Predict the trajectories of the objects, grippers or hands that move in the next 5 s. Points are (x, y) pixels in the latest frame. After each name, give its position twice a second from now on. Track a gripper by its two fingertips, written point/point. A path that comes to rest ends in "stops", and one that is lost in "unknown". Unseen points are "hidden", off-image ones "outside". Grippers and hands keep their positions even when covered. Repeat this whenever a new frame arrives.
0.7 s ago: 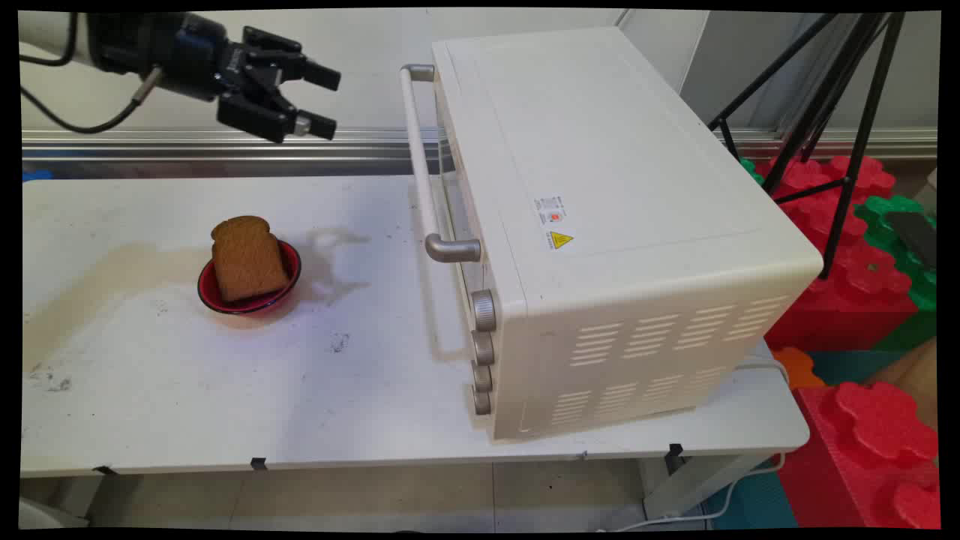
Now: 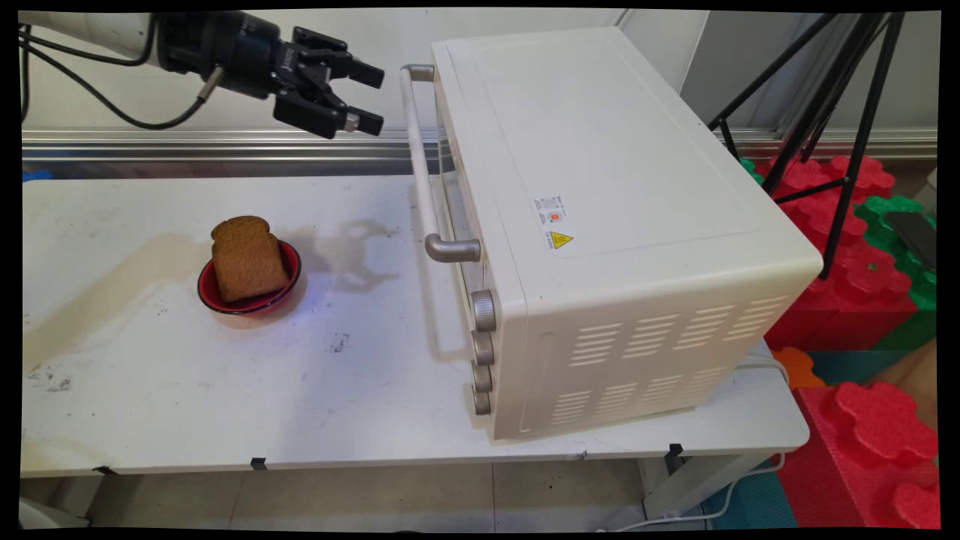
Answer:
white oven door with glass window and handle: (450, 213) (450, 213) (450, 213) (450, 213) (450, 213) (446, 214) (441, 216) (423, 223) (398, 235) (384, 247) (375, 258)
black robot gripper: (381, 126)/(382, 79) (399, 122)/(400, 94) (417, 118)/(418, 108) (427, 126)/(428, 118) (438, 133)/(438, 127) (428, 143)/(429, 136) (418, 152)/(420, 145) (386, 171)/(387, 165) (348, 193)/(350, 187) (325, 219)/(327, 213) (308, 242)/(310, 236)

